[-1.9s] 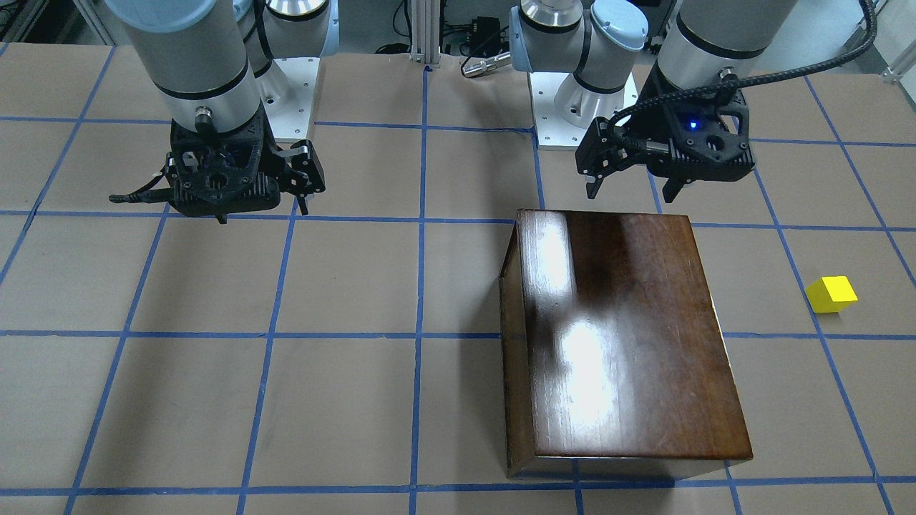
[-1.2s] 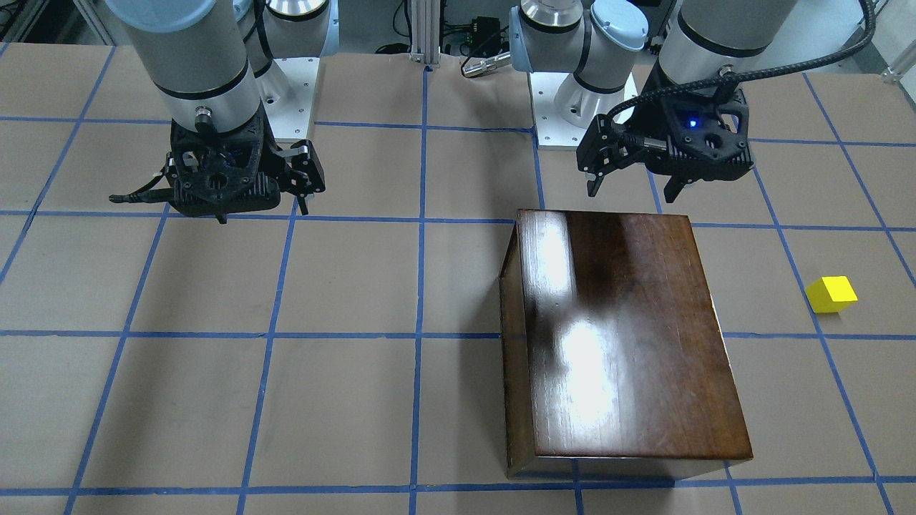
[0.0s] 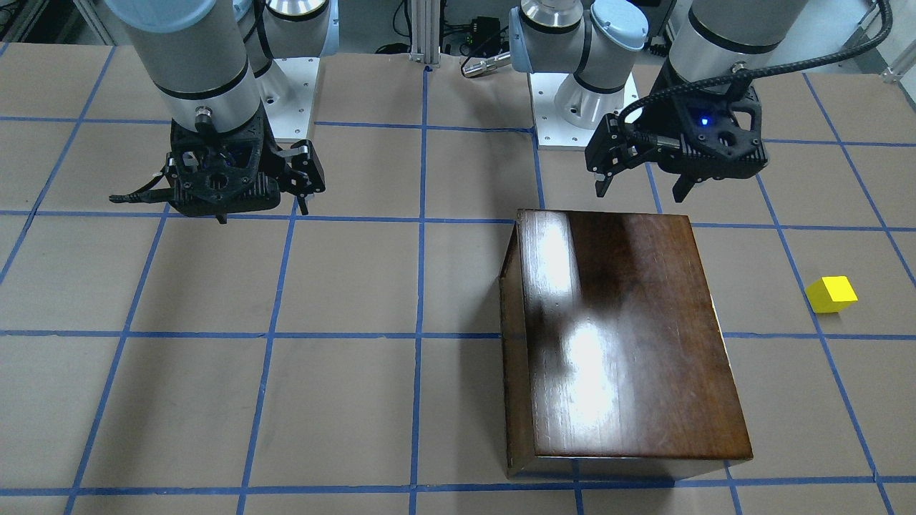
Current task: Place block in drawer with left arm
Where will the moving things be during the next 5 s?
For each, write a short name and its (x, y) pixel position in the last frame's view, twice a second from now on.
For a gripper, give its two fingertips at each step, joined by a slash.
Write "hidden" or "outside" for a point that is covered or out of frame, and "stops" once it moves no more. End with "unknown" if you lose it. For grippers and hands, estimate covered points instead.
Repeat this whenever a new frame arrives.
wooden drawer: hidden hidden hidden hidden hidden hidden hidden hidden (641, 343) (660, 343) (686, 343)
robot's left gripper: (672, 198)/(602, 193) (727, 205)/(658, 204) (808, 226)/(744, 225) (862, 230)/(807, 232) (857, 255)/(808, 257) (812, 310)/(773, 299) (769, 334)/(734, 319) (750, 347)/(715, 331) (742, 356)/(708, 340) (759, 354)/(725, 339) (789, 341)/(753, 327)

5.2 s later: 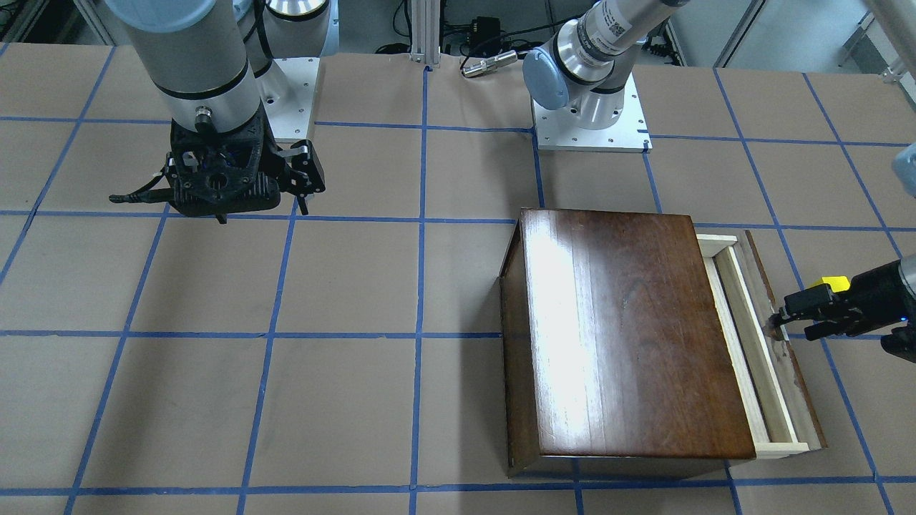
robot's left gripper: (802, 335)/(767, 322) (818, 327)/(783, 316) (837, 316)/(799, 305) (866, 258)/(820, 245) (857, 197)/(805, 185) (803, 188)/(744, 183) (725, 197)/(660, 197) (662, 198)/(595, 197) (655, 199)/(587, 197) (665, 198)/(597, 198) (748, 194)/(679, 191)

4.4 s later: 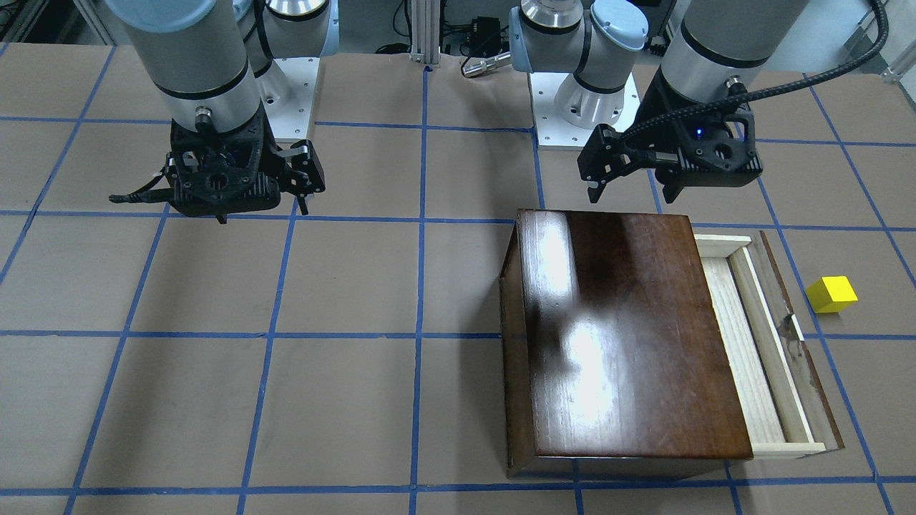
robot's left gripper: (662, 198)/(594, 198) (725, 196)/(656, 194) (813, 184)/(745, 177) (887, 170)/(823, 153) (904, 181)/(850, 145) (910, 216)/(875, 170) (900, 254)/(872, 209) (876, 284)/(854, 240) (858, 308)/(838, 265) (841, 317)/(822, 275) (836, 317)/(819, 277)

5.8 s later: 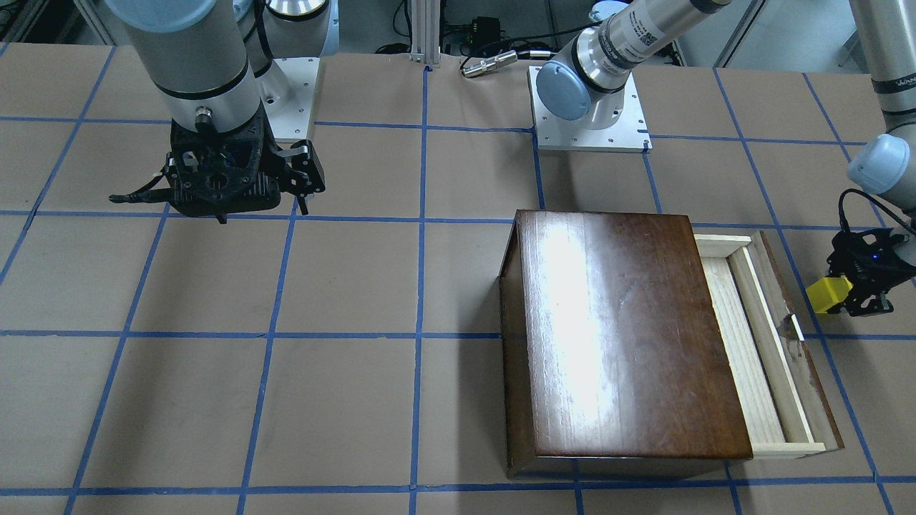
yellow block: (830, 295) (838, 293) (846, 292) (854, 290) (891, 274) (847, 288) (791, 305) (764, 318) (739, 329) (737, 333) (735, 336)
robot's left gripper: (829, 311)/(820, 287) (830, 311)/(820, 287) (830, 312)/(820, 288) (854, 310)/(842, 285) (895, 294)/(878, 268) (898, 303)/(877, 272) (802, 328)/(785, 295) (747, 344)/(735, 311) (736, 350)/(725, 318) (745, 359)/(727, 307) (760, 323)/(737, 270)

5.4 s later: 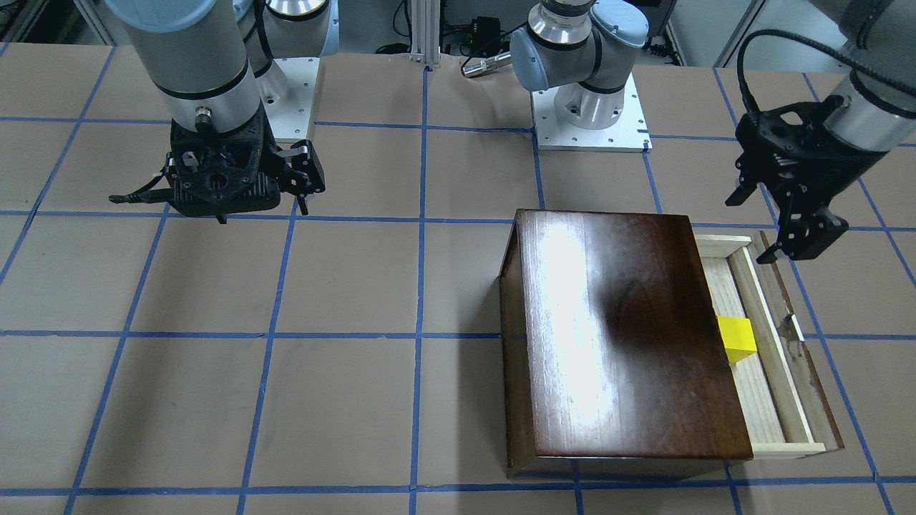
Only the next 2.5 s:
robot's left gripper: (759, 260)/(730, 207) (732, 216)/(685, 168) (670, 215)/(607, 181) (651, 204)/(583, 193) (646, 198)/(579, 198) (646, 197)/(578, 197)

